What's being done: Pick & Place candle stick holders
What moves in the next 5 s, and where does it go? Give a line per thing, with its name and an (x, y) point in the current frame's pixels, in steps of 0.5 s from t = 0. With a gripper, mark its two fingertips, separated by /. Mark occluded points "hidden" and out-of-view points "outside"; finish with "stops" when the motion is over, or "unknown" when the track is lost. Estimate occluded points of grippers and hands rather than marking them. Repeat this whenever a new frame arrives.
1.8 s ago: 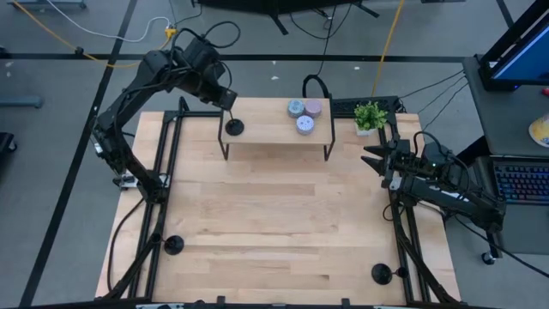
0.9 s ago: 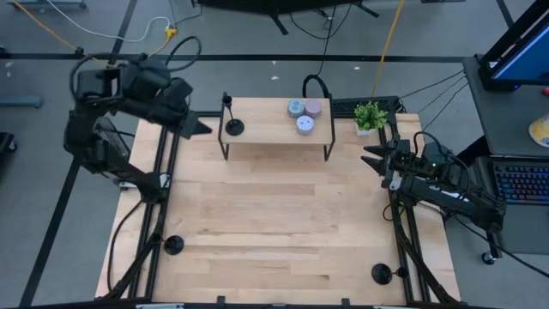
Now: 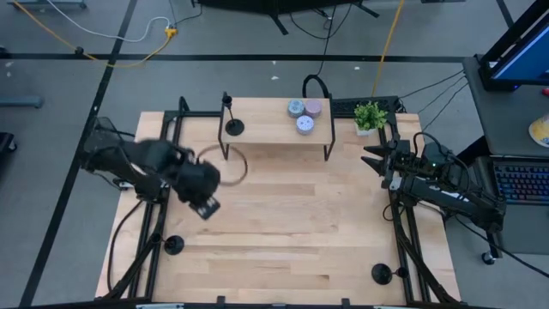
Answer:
black candlestick holder: (168, 244) (168, 244) (168, 244) (168, 244) (168, 244) (168, 244) (168, 244) (168, 244) (168, 244) (183, 243) (206, 243)
robot's left gripper: (203, 204)/(205, 206) (178, 228)/(180, 230) (149, 236)/(151, 238) (146, 234)/(148, 236) (143, 231)/(152, 239) (142, 228)/(153, 236) (146, 230)/(157, 238) (157, 237)/(158, 237) (161, 238)/(161, 238) (173, 237)/(173, 238) (192, 234)/(192, 234)
robot's right gripper: (361, 157)/(363, 149) (361, 157)/(363, 149) (361, 156)/(363, 148) (361, 156)/(363, 148) (361, 156)/(363, 148) (361, 156)/(363, 148) (361, 156)/(363, 148) (361, 156)/(363, 148) (361, 156)/(363, 148) (360, 155)/(362, 147) (346, 158)/(345, 149)

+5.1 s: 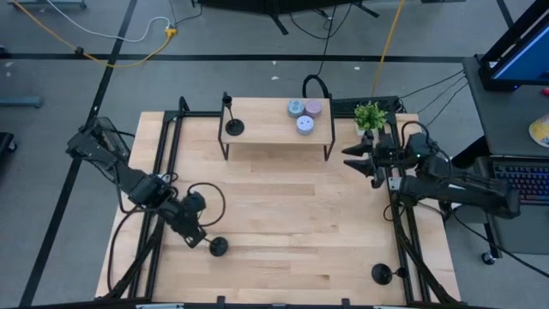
black candlestick holder: (211, 243) (236, 231) (254, 220) (272, 210) (274, 201) (275, 199) (277, 201) (280, 204) stops
robot's left gripper: (198, 234)/(198, 234) (219, 214)/(219, 214) (237, 207)/(237, 207) (254, 197)/(254, 198) (256, 190)/(256, 190) (257, 189)/(257, 189) (263, 195)/(263, 195) stops
robot's right gripper: (343, 160)/(341, 151) (333, 174)/(330, 163) (300, 181)/(299, 170) (280, 196)/(278, 183) (267, 200)/(266, 183) (261, 202)/(261, 186) (260, 204)/(259, 189) (261, 203)/(261, 191) (261, 204)/(261, 193) (262, 203)/(261, 198) (262, 202)/(262, 201)

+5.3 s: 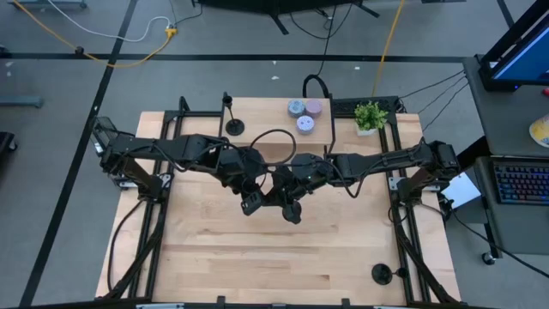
black candlestick holder: (280, 205) (280, 205) (278, 204) (275, 201) (271, 182) (269, 141) (271, 97) (258, 88) (247, 84) (244, 89) (242, 94)
robot's left gripper: (263, 196)/(264, 198) (263, 195)/(265, 199) (260, 189)/(264, 199) (251, 185)/(254, 193) (208, 158)/(210, 163) (196, 145)/(199, 151) (202, 131)/(205, 137) (208, 124)/(212, 130) stops
robot's right gripper: (262, 202)/(262, 201) (262, 202)/(262, 201) (262, 202)/(262, 200) (262, 201)/(262, 200) (257, 175)/(257, 174) (259, 125)/(259, 123) (269, 81)/(269, 79) (250, 66)/(250, 65) (240, 69)/(240, 68) (236, 75)/(237, 74) (233, 81)/(233, 80)

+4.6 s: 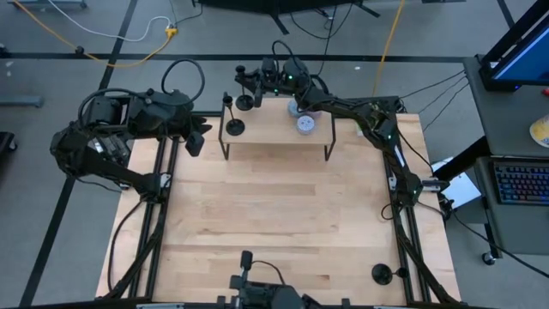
robot's right gripper: (236, 76)/(236, 75) (233, 82)/(233, 81) stops

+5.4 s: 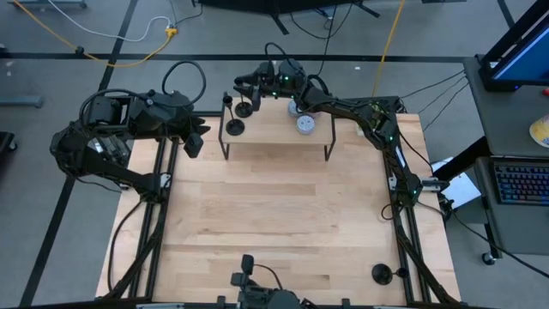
robot's right gripper: (234, 86)/(237, 78) (234, 85)/(236, 80) (233, 83)/(235, 79) (234, 81)/(236, 77) (233, 81)/(235, 76) (232, 84)/(233, 79) (232, 85)/(233, 80) (231, 89)/(234, 79) (241, 101)/(245, 90) (254, 108)/(255, 105) (255, 113)/(256, 113)

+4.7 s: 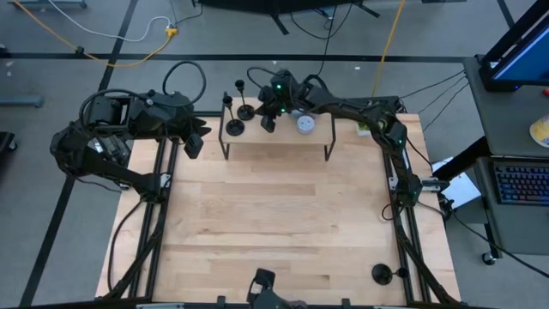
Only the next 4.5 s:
robot's left gripper: (207, 123)/(211, 128) (207, 123)/(211, 128) (208, 122)/(212, 128) (209, 121)/(213, 127) (216, 125)/(221, 130) stops
robot's right gripper: (255, 112)/(255, 112) (254, 111)/(254, 111) (254, 111)/(254, 111) (254, 113)/(254, 113) (252, 113)/(252, 113) (248, 113)/(248, 113) (246, 112)/(246, 112) (247, 113)/(247, 113) (247, 113)/(247, 113) (243, 109)/(243, 109)

